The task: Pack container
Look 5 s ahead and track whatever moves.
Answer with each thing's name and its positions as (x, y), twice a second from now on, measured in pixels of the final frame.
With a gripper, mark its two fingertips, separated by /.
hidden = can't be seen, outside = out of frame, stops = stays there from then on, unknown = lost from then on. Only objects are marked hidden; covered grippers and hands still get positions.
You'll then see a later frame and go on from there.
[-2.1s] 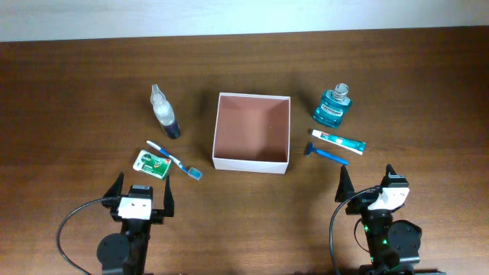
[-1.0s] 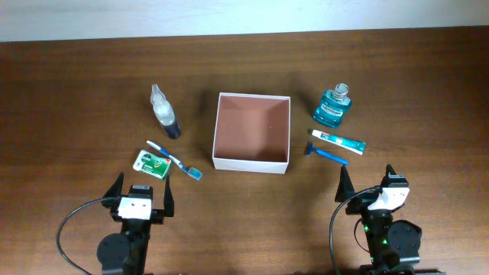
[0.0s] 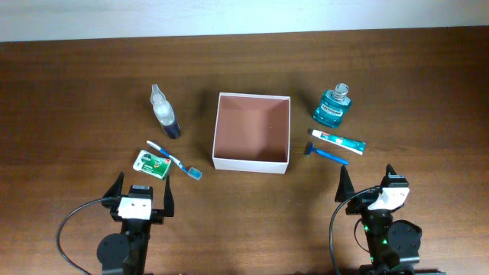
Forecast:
robot's right gripper: (343, 167)/(382, 167) (343, 167)/(382, 167) (337, 168)/(372, 167) (353, 119)/(393, 123) (345, 64)/(386, 72) (323, 82)/(356, 80) (329, 87)/(350, 88) (331, 88)/(348, 90) (331, 87)/(345, 89) (335, 89)/(347, 91) (343, 90)/(350, 91)

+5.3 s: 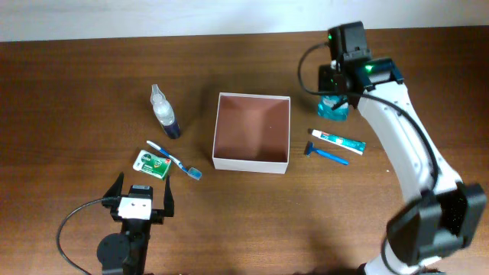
teal mouthwash bottle: (335, 101) (293, 84) (268, 95) (270, 102) (273, 106) stops
robot's right gripper: (331, 78)/(339, 78) (291, 65)/(299, 64) (266, 73)/(274, 72) (265, 82)/(272, 81) (264, 86)/(276, 85) (265, 86)/(285, 83) (349, 65)/(350, 65) (348, 92)/(348, 92) (316, 107)/(316, 107) (293, 107)/(293, 107) (291, 107)/(291, 107)

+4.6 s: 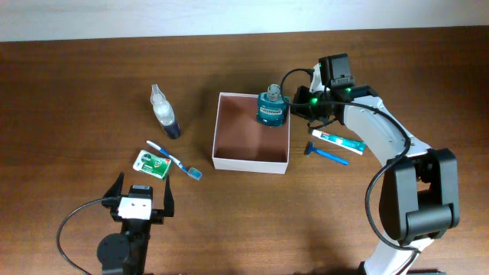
robot's right gripper: (291, 107)/(291, 107) (291, 106)/(291, 106) (289, 105)/(289, 105) (288, 105)/(289, 105) (322, 115)/(333, 119) (334, 128)/(348, 127) (314, 135)/(326, 125) (316, 142)/(328, 131) (323, 140)/(332, 133) (328, 133)/(329, 132) (332, 127)/(332, 127)

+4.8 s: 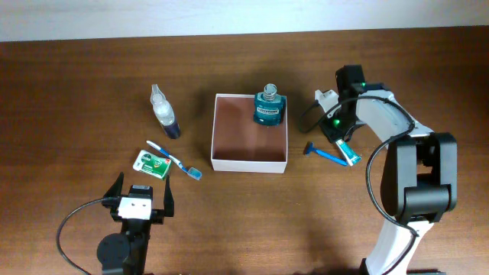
teal and white toothpaste tube: (340, 142) (342, 127) (300, 141) (284, 141) (269, 140) (256, 140) (252, 148) (248, 154) stops
robot's right gripper: (330, 134)/(330, 134) (327, 115)/(327, 115) (285, 134)/(285, 134) (246, 135)/(246, 135) (241, 133)/(241, 132) (241, 140)/(241, 140) (243, 151)/(244, 142) (245, 160)/(249, 143) (271, 149)/(281, 129) (322, 135)/(339, 124) (319, 155)/(336, 145)

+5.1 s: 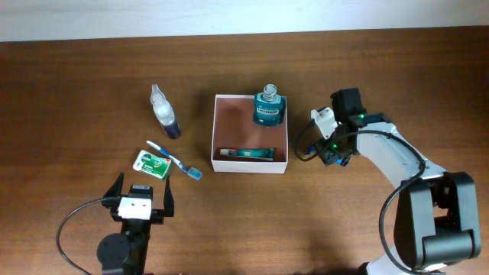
blue razor: (325, 154) (325, 154) (325, 154) (325, 155) (324, 156) (324, 155) (317, 143) (309, 131) (267, 133) (261, 134) (261, 137)
robot's right gripper: (320, 155)/(336, 145) (324, 155)/(333, 149) (324, 161)/(333, 155) (323, 161)/(329, 156) (324, 159)/(324, 159) (325, 158)/(325, 158) (335, 123)/(335, 123) (305, 135)/(305, 135) (268, 136)/(268, 136) (261, 135)/(261, 135) (256, 151)/(261, 130)

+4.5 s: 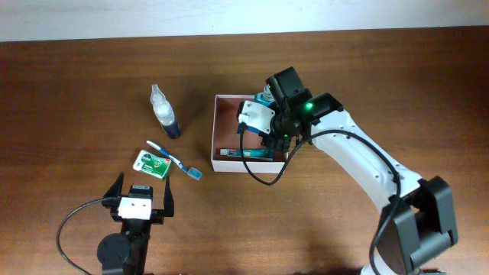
robot's left gripper: (125, 173)/(166, 176) (125, 173)/(166, 176) (125, 173)/(166, 176) (125, 173)/(166, 176) (125, 173)/(166, 176) (138, 165)/(180, 177) (129, 147)/(175, 163) (135, 90)/(175, 102) (148, 90)/(177, 95) (139, 91)/(169, 89) (147, 94)/(174, 91)
robot's right gripper: (261, 135)/(261, 135) (256, 151)/(261, 130) (266, 129)/(285, 104) (343, 109)/(382, 105) (350, 108)/(390, 106) stops

